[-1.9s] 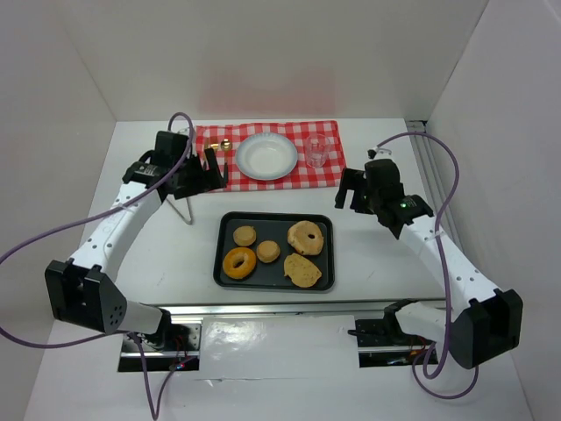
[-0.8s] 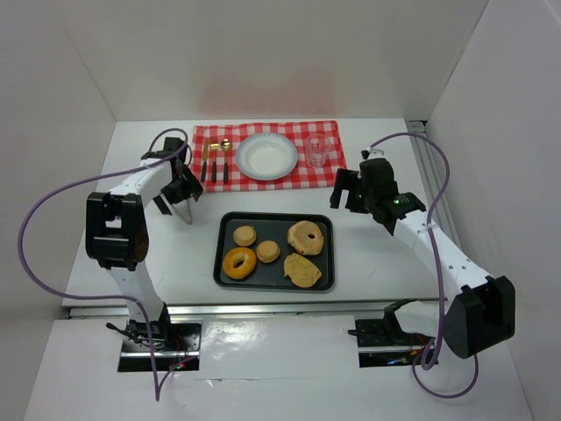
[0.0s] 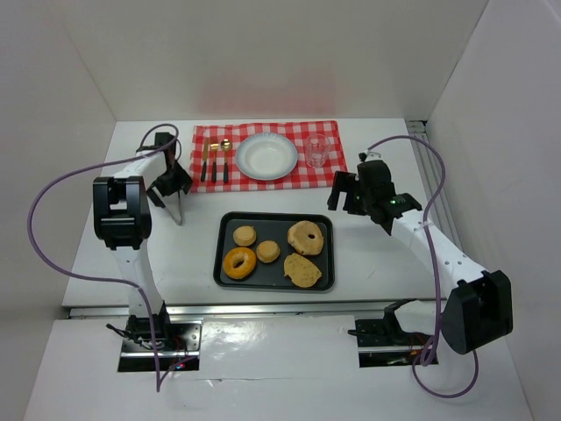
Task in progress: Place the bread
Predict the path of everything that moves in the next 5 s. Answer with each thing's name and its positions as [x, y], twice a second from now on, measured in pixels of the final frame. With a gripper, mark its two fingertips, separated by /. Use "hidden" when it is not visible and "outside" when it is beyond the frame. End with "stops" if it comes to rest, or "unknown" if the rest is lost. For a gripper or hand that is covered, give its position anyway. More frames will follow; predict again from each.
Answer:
metal tongs: [173, 200] [167, 196] [190, 181] [223, 215] [241, 257] [250, 269] [255, 272] [261, 274] [241, 215] [231, 170] [245, 159]
bread slice: [302, 270] [302, 270] [302, 270] [302, 270] [302, 270] [302, 270] [304, 270] [305, 270] [282, 195] [255, 152] [258, 148]
robot's left gripper: [162, 206]/[183, 193] [161, 196]/[170, 191] [167, 165]/[173, 162] [216, 234]/[226, 235] [240, 277]/[253, 282] [244, 277]/[260, 280] [252, 281]/[265, 282] [257, 282]/[263, 283] [241, 223]/[247, 223] [229, 173]/[235, 170] [236, 167]/[250, 161]
robot's right gripper: [329, 201]/[358, 206] [327, 200]/[356, 204] [327, 199]/[356, 204] [335, 193]/[365, 199] stops

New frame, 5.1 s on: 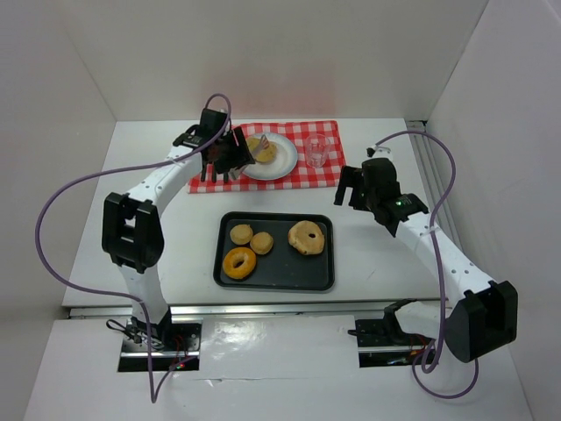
metal tongs: [249, 159] [241, 167] [255, 243] [250, 255] [251, 255] [252, 258] [248, 215] [264, 171] [269, 163] [213, 167] [164, 187]
small round bun: [261, 243] [261, 243] [261, 243] hidden hidden hidden [255, 189] [272, 163] stops
robot's left gripper: [236, 169]/[253, 161] [229, 176]/[248, 173] [240, 248]/[261, 254] [236, 256]/[256, 262] [242, 258]/[260, 264] [243, 264]/[262, 270] [246, 232]/[255, 233] [263, 171]/[270, 171] [259, 173]/[279, 172] [218, 169]/[238, 166] [158, 204]/[178, 193]

